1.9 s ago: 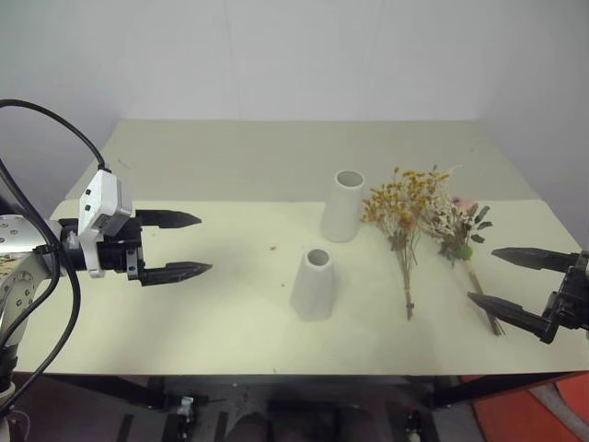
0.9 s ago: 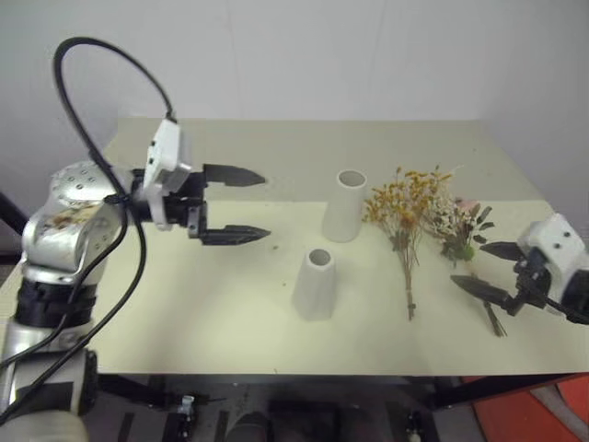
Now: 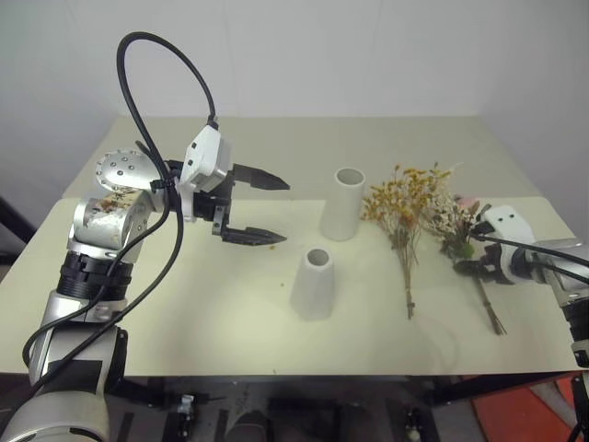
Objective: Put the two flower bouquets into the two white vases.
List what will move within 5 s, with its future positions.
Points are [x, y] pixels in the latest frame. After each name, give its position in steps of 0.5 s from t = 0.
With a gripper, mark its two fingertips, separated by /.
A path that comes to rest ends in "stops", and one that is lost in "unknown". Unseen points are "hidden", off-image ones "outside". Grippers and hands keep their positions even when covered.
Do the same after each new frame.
white and pink flower bouquet: [460, 238] [460, 233] [466, 127] [471, 20] [418, 35] [385, 53] [359, 66] [348, 94] [361, 103] [330, 115] [319, 119]
yellow flower bouquet: [403, 228] [399, 229] [396, 229] [393, 229] [388, 228] stops
faceted white vase: [313, 285] [313, 285] [310, 285] [307, 285] [304, 285] stops
left gripper: [290, 188]/[287, 239] [280, 188]/[279, 237] [266, 186]/[270, 233] [252, 185]/[260, 228] [244, 195]/[255, 235] [236, 206]/[248, 243] [230, 205]/[244, 241] [225, 207]/[238, 245] [224, 209]/[237, 247] [224, 210]/[237, 247] [227, 206]/[240, 245]
right gripper: [472, 235]/[454, 267] [467, 254]/[464, 261] [456, 149]/[451, 151] [444, 44]/[438, 42] [388, 68]/[382, 66] [355, 94]/[350, 93] [335, 115]/[329, 114] [328, 133]/[320, 133] [370, 139]/[318, 139] [356, 153]/[319, 174] [376, 148]/[342, 180]

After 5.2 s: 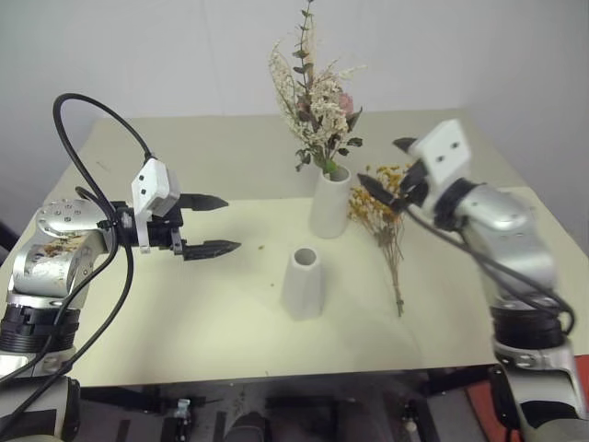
yellow flower bouquet: [387, 227] [390, 227] [391, 227] [413, 200] [466, 135] [515, 69] [405, 66] [349, 90] [346, 102] [355, 106] [361, 102]
left gripper: [229, 203]/[241, 244] [236, 207]/[248, 248] [243, 212]/[254, 254] [246, 214]/[256, 255] [246, 211]/[255, 254] [245, 210]/[250, 256] [237, 225]/[241, 273] [231, 231]/[237, 278] [229, 230]/[236, 276] stops
right gripper: [393, 142]/[357, 174] [407, 168]/[377, 205] [401, 199]/[380, 241] [410, 215]/[399, 233] [451, 169]/[437, 192] [492, 101]/[486, 104] [377, 111]/[372, 115] [322, 145]/[318, 149] [315, 160]/[312, 164] [318, 164]/[314, 168] [324, 160]/[321, 163]

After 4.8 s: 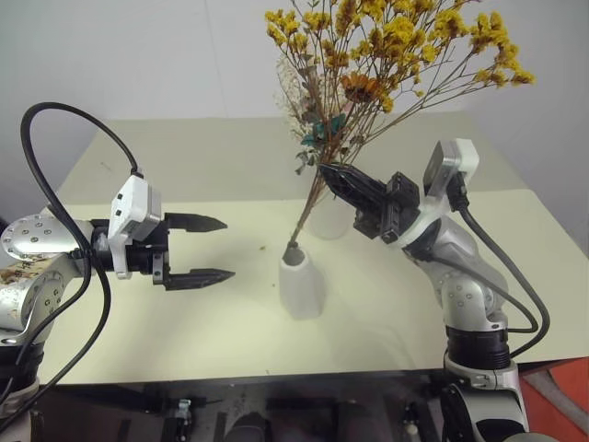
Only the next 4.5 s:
yellow flower bouquet: [359, 105] [363, 97] [368, 93] [377, 90] [358, 119] [341, 148] [330, 177] [328, 208] [323, 219] [316, 226]
right gripper: [322, 163]/[318, 166] [327, 155]/[324, 159] [332, 152]/[328, 156] [340, 152]/[336, 156] [328, 179]/[324, 183] [319, 200]/[315, 204] [314, 224]/[310, 229] [319, 223]/[308, 249] [368, 224]/[355, 261] [427, 227]/[414, 272]

